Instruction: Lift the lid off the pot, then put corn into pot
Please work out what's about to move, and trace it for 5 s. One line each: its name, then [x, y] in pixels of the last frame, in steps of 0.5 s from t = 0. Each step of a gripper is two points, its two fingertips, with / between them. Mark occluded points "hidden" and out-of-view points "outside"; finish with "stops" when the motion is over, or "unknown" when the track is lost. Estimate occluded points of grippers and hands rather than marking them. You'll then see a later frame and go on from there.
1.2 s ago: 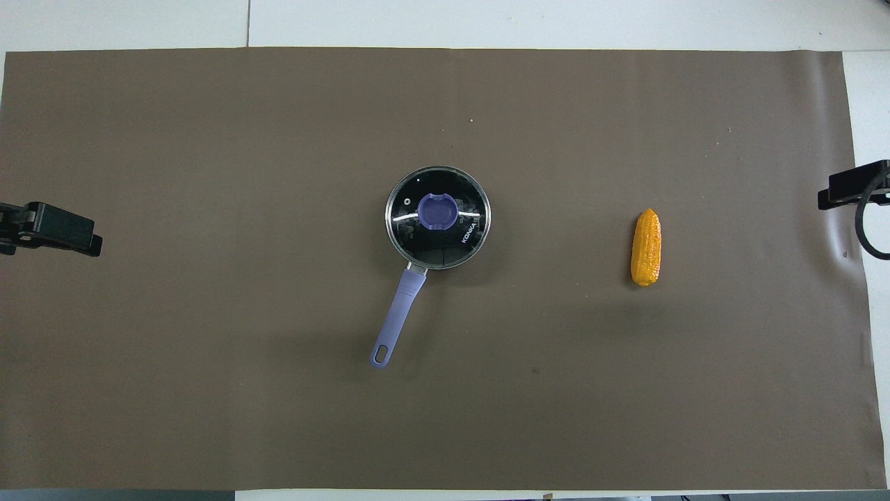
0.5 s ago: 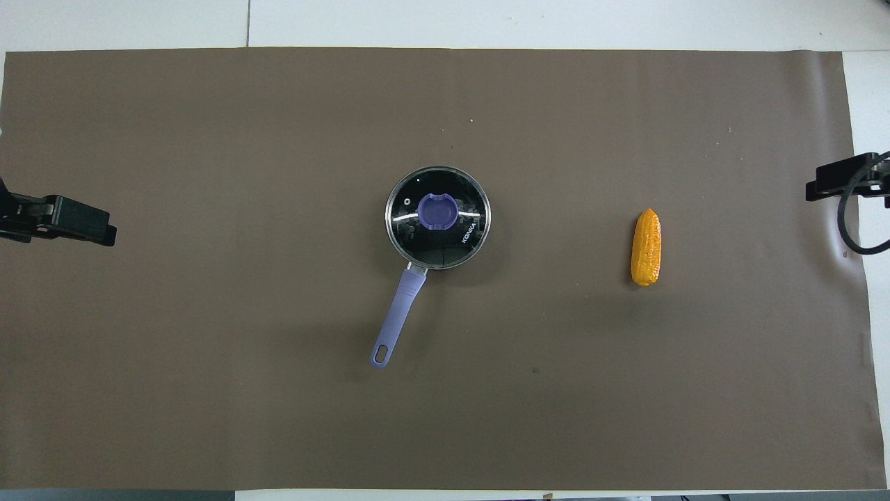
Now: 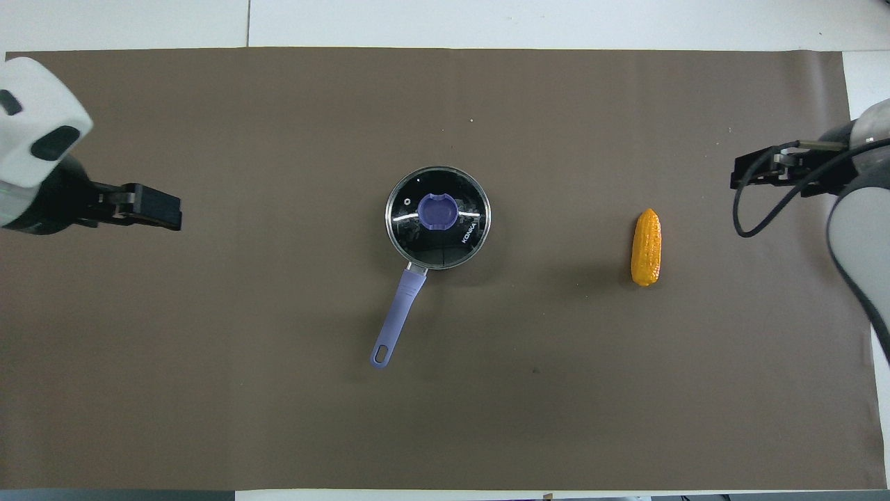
yellow corn cob: [647, 248] [647, 248] [647, 248] [647, 248] [648, 244] [655, 233] [667, 218] [662, 210] [646, 210] [640, 210] [633, 209]
robot's left gripper: [269, 219]/[195, 215] [420, 227]/[359, 220] [457, 231]/[399, 222] [462, 220]/[406, 212] [457, 215]/[402, 208] [461, 217]/[407, 210] [465, 204]/[411, 197] [461, 206]/[407, 198] [458, 207]/[411, 200] stops
robot's right gripper: [728, 198]/[669, 190] [684, 228]/[632, 223] [665, 256]/[616, 253] [663, 257]/[615, 255] [649, 261]/[629, 260] [668, 239]/[645, 238] [686, 224]/[661, 224] [668, 222]/[643, 222] [657, 223]/[632, 224] [646, 223]/[622, 224] [644, 222]/[620, 223]

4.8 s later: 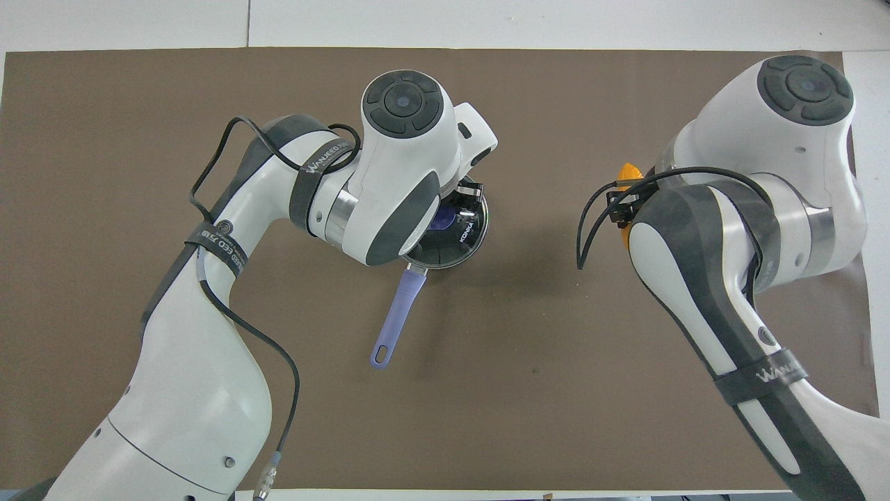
glass lid with purple knob: [435, 217] [435, 218] [435, 219] [402, 223] [259, 197] [163, 209] [150, 241] [158, 243] stops
yellow corn cob: [633, 209] [631, 208] [626, 207] [604, 208] [546, 202] [455, 207] hidden hidden [435, 228] stops
robot's left gripper: [453, 206]/[416, 201] [453, 206]/[416, 201] [450, 211]/[412, 206] [428, 211]/[388, 206] [275, 180]/[232, 176] [153, 206]/[117, 204] [153, 229]/[117, 231] [159, 231]/[123, 232] [158, 222]/[106, 220] [110, 186]/[43, 178] [103, 234]/[27, 226]
robot's right gripper: [644, 222]/[620, 223] [644, 221]/[620, 222] [633, 221]/[609, 222] [621, 221]/[596, 224] [559, 216]/[535, 217] [447, 216]/[424, 216] [442, 221]/[420, 220] [455, 228]/[416, 224] [572, 172]/[507, 172] [804, 192]/[722, 192] [857, 212]/[778, 212]

